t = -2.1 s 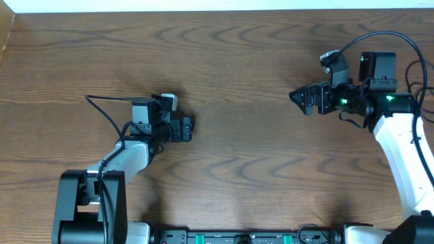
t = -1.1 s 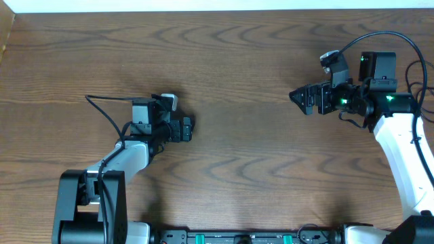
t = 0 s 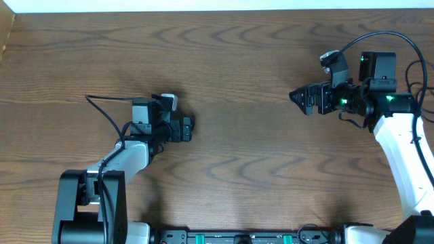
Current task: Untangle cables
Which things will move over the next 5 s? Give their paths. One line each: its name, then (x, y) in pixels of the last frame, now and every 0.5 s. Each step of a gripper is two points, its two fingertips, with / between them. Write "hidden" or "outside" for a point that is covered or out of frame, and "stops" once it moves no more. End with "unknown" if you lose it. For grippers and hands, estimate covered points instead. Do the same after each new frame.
robot's left gripper: (166, 120)/(193, 123) (166, 120)/(193, 123) (166, 120)/(192, 123) (161, 116)/(189, 120) (158, 108)/(187, 112) (155, 102)/(186, 107) (152, 98)/(184, 104) (151, 105)/(183, 111) (150, 128)/(181, 132) (141, 117)/(176, 123) (145, 119)/(180, 130)

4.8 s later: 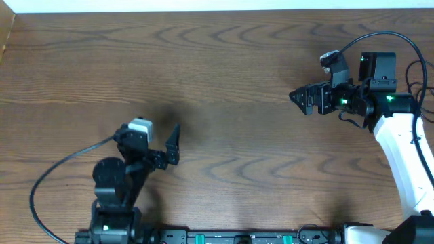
robot's left gripper: (144, 117)/(179, 126) (146, 126)/(181, 137) (145, 134)/(179, 142) (140, 134)/(175, 141) stops
robot's right gripper: (291, 95)/(316, 88) (291, 95)/(316, 88) (291, 95)/(316, 88) (291, 95)/(316, 88) (291, 95)/(316, 88) (291, 95)/(316, 88) (291, 95)/(316, 88) (291, 95)/(316, 88) (293, 94)/(320, 88) (298, 98)/(327, 92) (307, 104)/(340, 96)

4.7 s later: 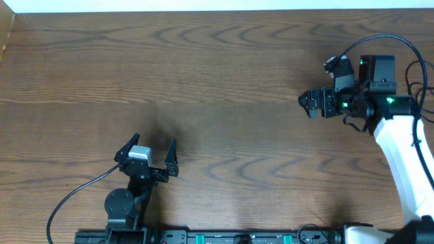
robot's right gripper: (300, 100)/(330, 94) (306, 112)/(339, 102) (305, 137)/(339, 126) (308, 138)/(344, 127) (316, 139)/(353, 133) (319, 137)/(356, 135) stops

